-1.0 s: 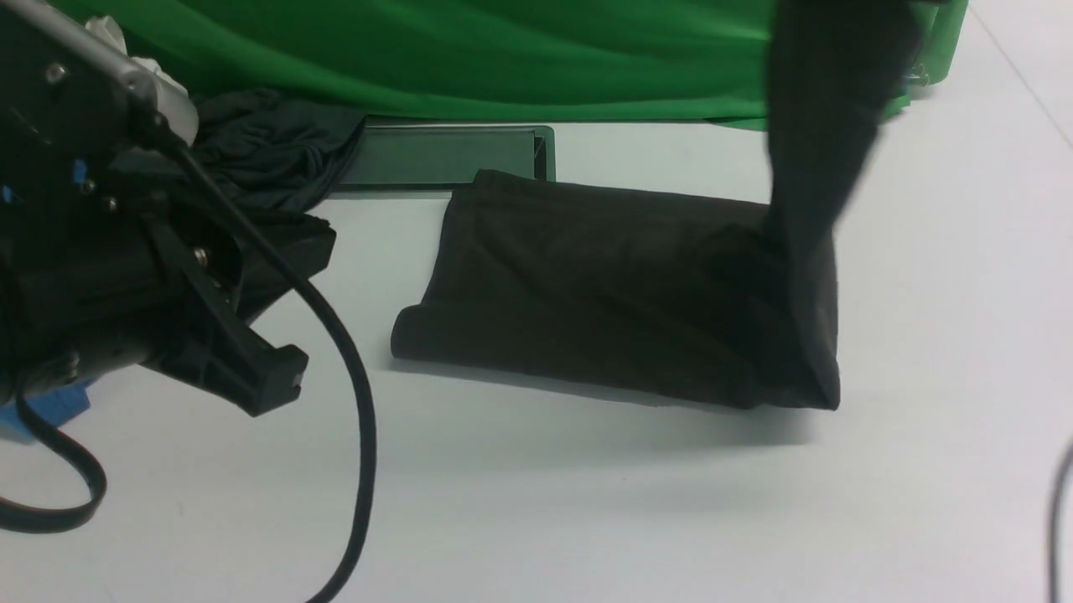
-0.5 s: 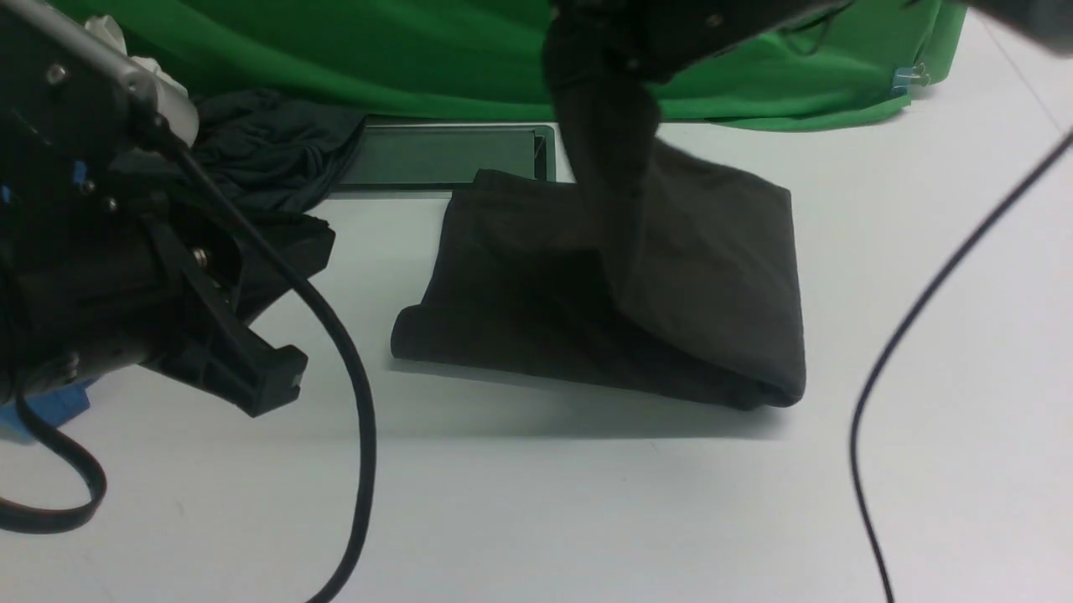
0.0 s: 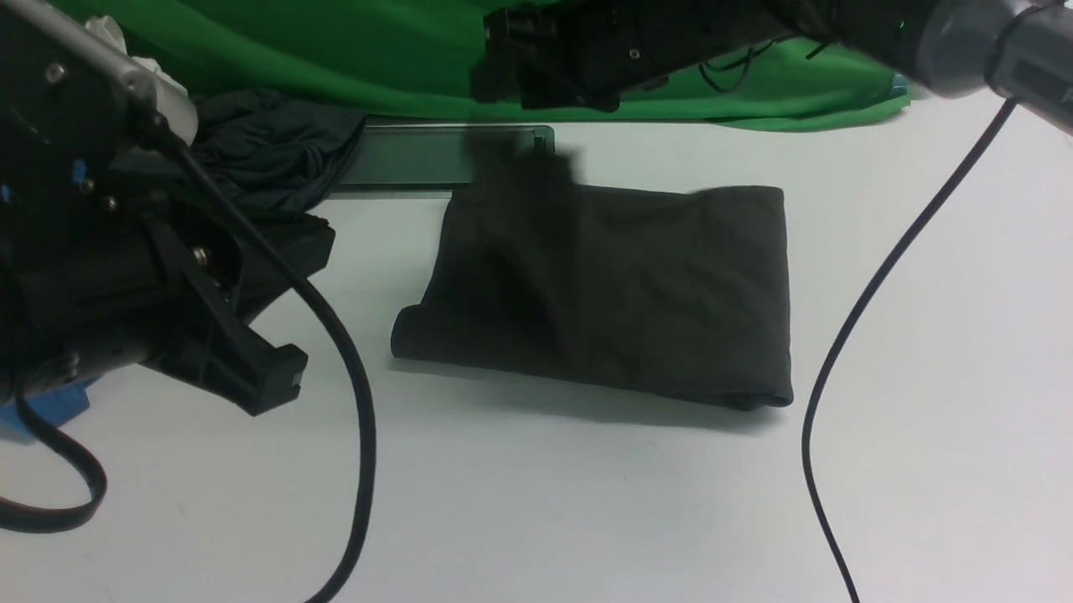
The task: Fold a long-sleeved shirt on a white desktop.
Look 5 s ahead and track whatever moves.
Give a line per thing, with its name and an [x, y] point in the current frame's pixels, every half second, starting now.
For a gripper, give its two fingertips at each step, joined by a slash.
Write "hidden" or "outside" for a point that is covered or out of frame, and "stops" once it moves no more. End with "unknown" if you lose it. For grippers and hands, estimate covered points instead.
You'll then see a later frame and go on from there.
dark gray long-sleeved shirt: [604, 288] [601, 291] [599, 294] [597, 296] [597, 296] [594, 294] [588, 289] stops
robot's left gripper: [310, 236]/[312, 238] [333, 242]/[336, 244] [477, 254]/[479, 255] [393, 330]/[395, 330] [388, 210]/[390, 211] [336, 277]/[338, 279] [205, 336]/[208, 338] [193, 321]/[196, 322] [196, 326]/[199, 328] stops
robot's right gripper: [475, 79]/[520, 90] [617, 36]/[637, 34] [718, 251]/[720, 251] [737, 336]/[739, 335] [781, 219]/[818, 221] [740, 234]/[765, 238] [712, 205]/[738, 204] [779, 154]/[812, 148] [937, 156]/[967, 152] outside outside

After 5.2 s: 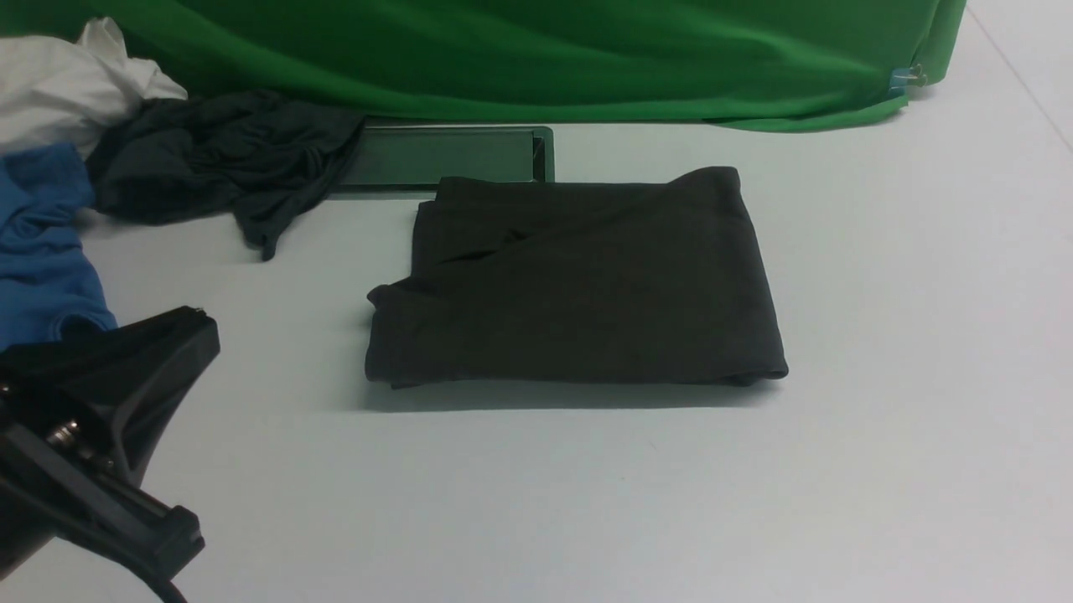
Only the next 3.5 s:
robot's left gripper: [198, 329]/[201, 330] [197, 329]/[200, 330] [197, 329]/[200, 331] [197, 329]/[200, 331] [139, 302]/[143, 304] [12, 481]/[15, 481] [65, 508]/[68, 509] [64, 507]/[67, 508]

